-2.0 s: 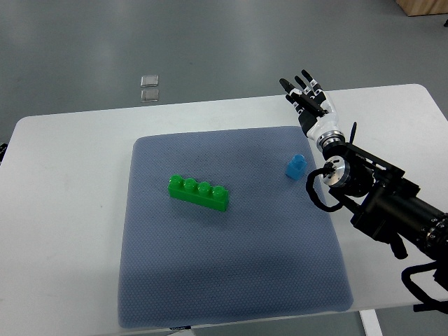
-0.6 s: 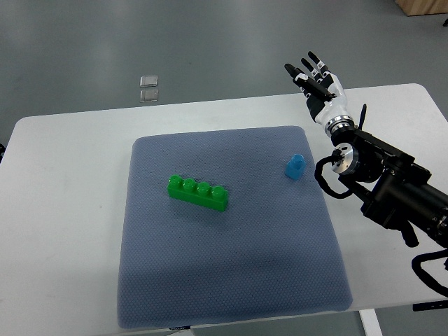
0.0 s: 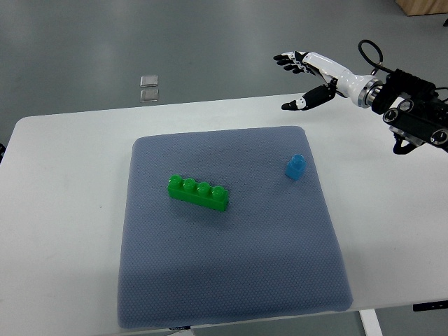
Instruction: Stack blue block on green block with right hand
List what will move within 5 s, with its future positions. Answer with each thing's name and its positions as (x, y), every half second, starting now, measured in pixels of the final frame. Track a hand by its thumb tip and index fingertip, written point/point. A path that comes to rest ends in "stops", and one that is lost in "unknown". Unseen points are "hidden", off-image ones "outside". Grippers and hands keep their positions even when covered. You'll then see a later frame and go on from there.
small blue block: (296, 167) (296, 167) (296, 167) (296, 167) (296, 167) (296, 167) (296, 167) (296, 167) (297, 169) (289, 166) (261, 167)
right robot hand: (283, 107)/(275, 58) (305, 143)/(269, 110) (316, 164)/(274, 141) (319, 170)/(280, 148) (314, 172)/(280, 154) (309, 174)/(279, 160) (309, 172)/(283, 163) (308, 171)/(286, 165) (306, 171)/(287, 166) (297, 167)/(279, 164) (269, 168)/(251, 166)

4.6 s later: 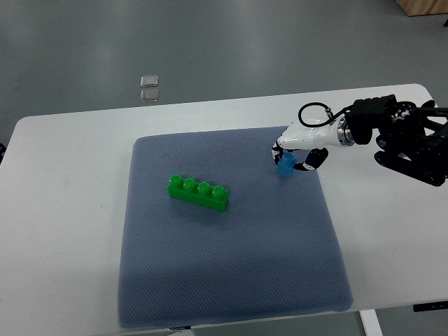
small blue block: (287, 165) (254, 168) (222, 170) (207, 175) (204, 182) (202, 183) stops
right robot hand: (295, 167)/(277, 163) (263, 168)/(244, 167) (230, 170)/(211, 171) (216, 173)/(197, 175) (213, 181)/(194, 182) (211, 182)/(192, 184) (211, 182)/(192, 184) (211, 184)/(191, 185) (209, 185)/(190, 187) (216, 185)/(173, 175) (228, 170)/(177, 154)

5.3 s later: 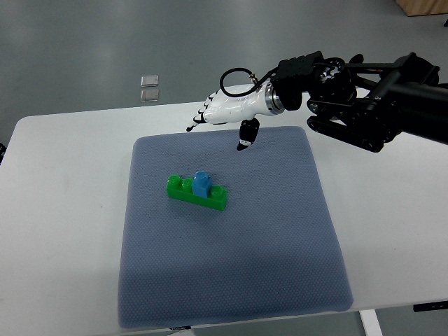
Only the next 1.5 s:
right robot hand: (238, 148)/(188, 130) (258, 115)/(235, 99) (277, 81)/(283, 68) (289, 61)/(311, 50)

